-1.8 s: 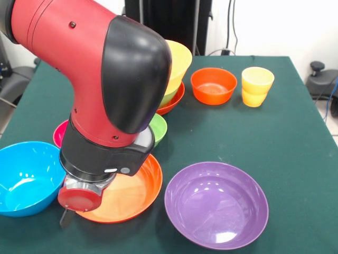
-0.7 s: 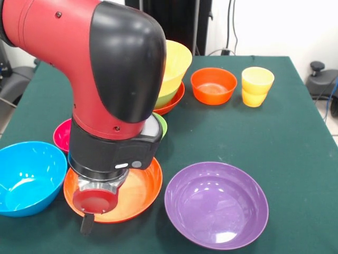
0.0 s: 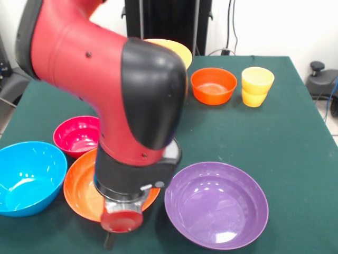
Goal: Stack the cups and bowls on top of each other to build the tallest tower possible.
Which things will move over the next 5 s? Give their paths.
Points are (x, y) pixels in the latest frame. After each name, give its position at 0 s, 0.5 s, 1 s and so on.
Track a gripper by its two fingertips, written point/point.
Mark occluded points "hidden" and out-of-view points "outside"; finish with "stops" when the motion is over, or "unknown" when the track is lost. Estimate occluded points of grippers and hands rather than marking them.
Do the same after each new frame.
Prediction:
wide shallow orange bowl: (113, 183) (108, 187) (108, 188) (111, 189) stops
gripper: (105, 244)/(104, 221) (121, 253)/(118, 231) (123, 253)/(120, 232) (121, 253)/(118, 232) (116, 253)/(114, 231) (107, 250)/(105, 226) (106, 249)/(105, 226) (106, 249)/(105, 226) (106, 249)/(104, 226) (99, 233)/(99, 233) (93, 228)/(93, 228)

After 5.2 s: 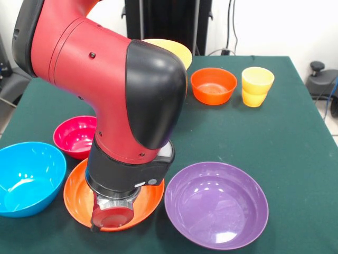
gripper: (93, 228)/(93, 228) (93, 228)/(93, 228) (93, 228)/(93, 228) (93, 228)/(93, 228) (93, 228)/(93, 228) (93, 240)/(92, 217) (93, 239)/(91, 217) (96, 232)/(95, 209) (106, 214)/(105, 192) (118, 208)/(117, 186) (157, 205)/(152, 183)

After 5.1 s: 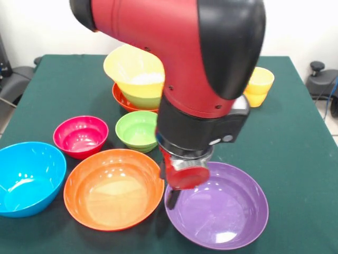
gripper: (172, 205)/(166, 183) (194, 204)/(186, 182) (189, 186)/(183, 166) (176, 166)/(172, 147) (180, 167)/(176, 147) (190, 169)/(185, 149) (205, 172)/(199, 153) (210, 176)/(204, 157) (206, 188)/(200, 169) (199, 199)/(193, 180) (200, 198)/(194, 179)

